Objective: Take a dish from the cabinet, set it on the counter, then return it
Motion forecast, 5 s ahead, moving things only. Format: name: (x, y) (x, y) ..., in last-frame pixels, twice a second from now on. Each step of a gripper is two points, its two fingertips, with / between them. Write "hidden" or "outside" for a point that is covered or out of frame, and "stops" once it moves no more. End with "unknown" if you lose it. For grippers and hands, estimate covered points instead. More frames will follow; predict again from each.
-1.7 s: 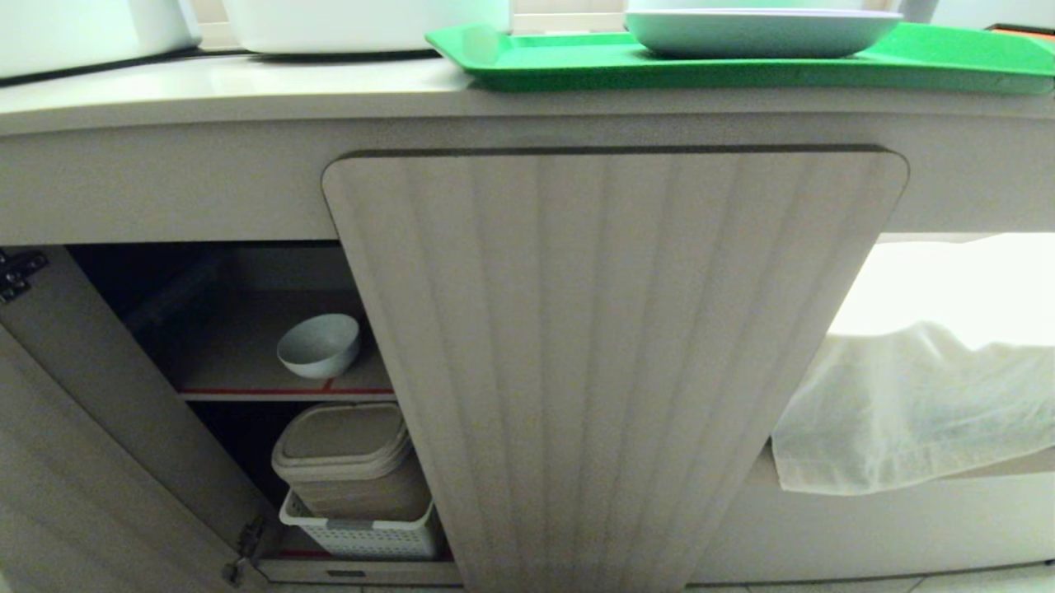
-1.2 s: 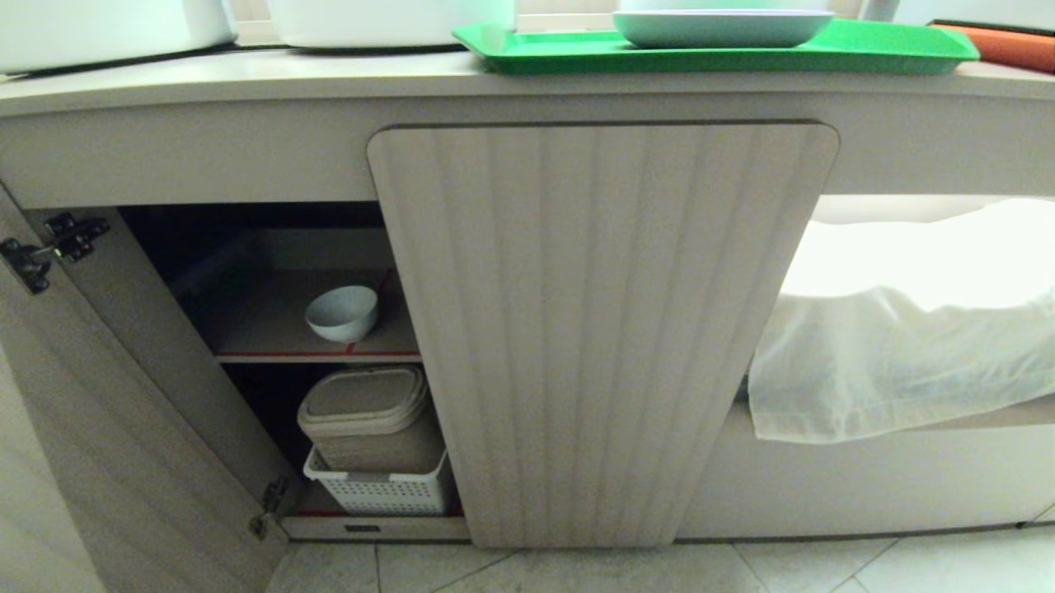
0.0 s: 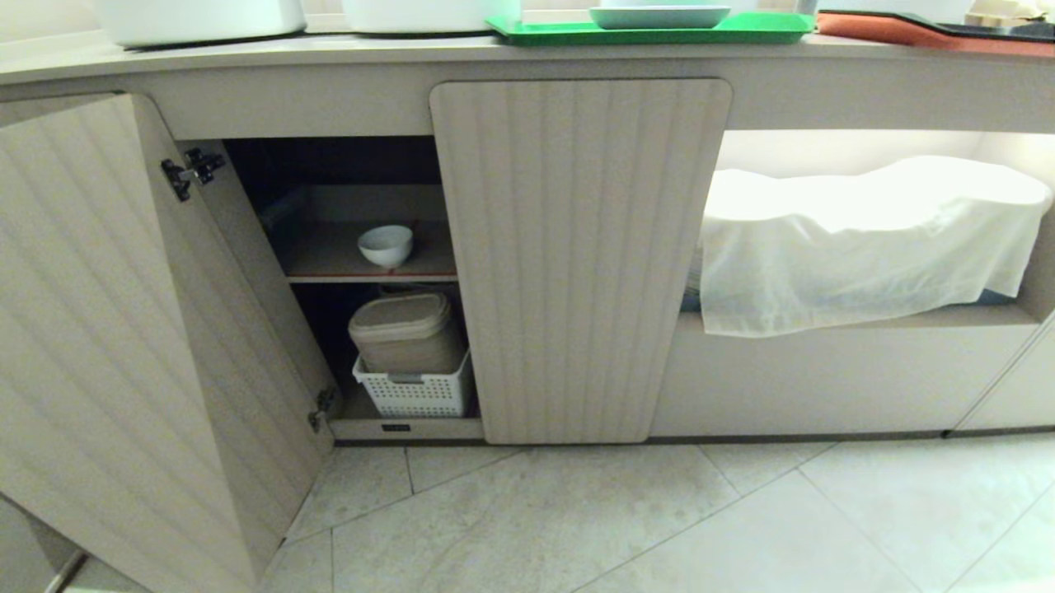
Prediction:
ribbed beige cabinet door: (129, 343) (144, 326) (149, 323) (154, 322) (158, 321) (198, 316) (237, 310) (263, 306) stops

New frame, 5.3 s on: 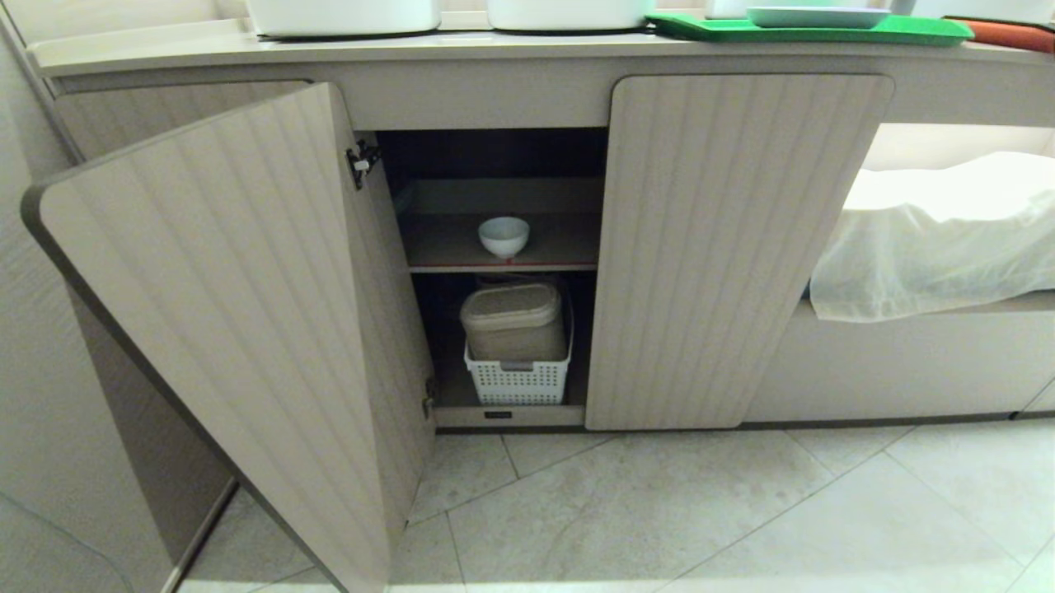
robot's left gripper: outside outside outside outside outside (21, 355)/(24, 353) (48, 359)/(51, 357) (62, 374)/(64, 372) (73, 381)/(75, 379) outside (30, 317)/(33, 315)

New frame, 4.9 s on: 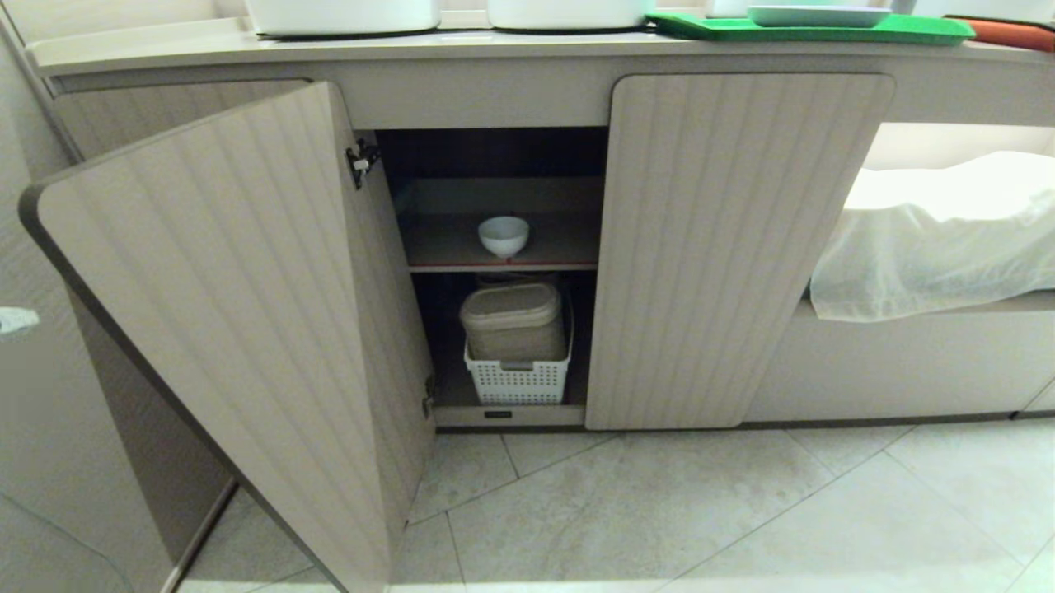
ribbed beige cabinet door: (260, 306) (263, 306) (274, 307) (294, 308) (319, 308) (343, 308) (376, 310) (409, 300) (443, 291) (469, 279) (478, 265)
robot's left gripper: (5, 325)/(8, 323) (79, 293)/(82, 291) (113, 303)/(116, 300) (162, 332)/(164, 330) (234, 349)/(236, 347) (298, 328)/(300, 327) (352, 291)/(354, 290) (406, 273)/(407, 271) (441, 252)/(442, 250) (477, 215)/(478, 213) (484, 203)/(485, 201)

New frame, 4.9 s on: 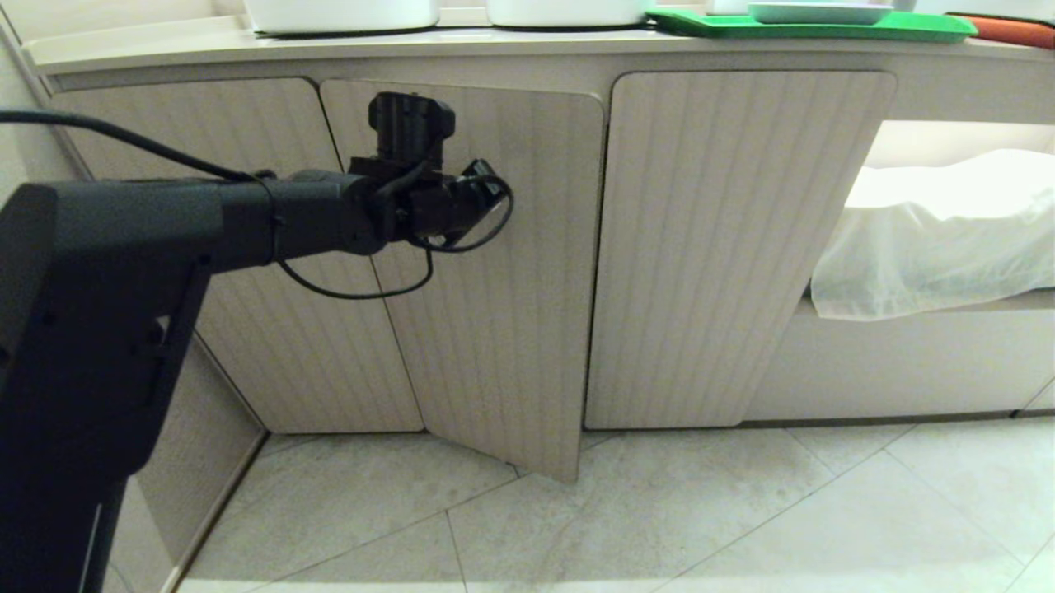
ribbed beige cabinet door: (478, 267) (477, 260) (476, 254) (476, 249) stops
robot's left gripper: (492, 205)/(494, 204) (442, 169)/(443, 169) (394, 151)/(397, 151) (274, 194)/(277, 194) (118, 335)/(122, 335) (54, 505)/(58, 506) outside outside stops

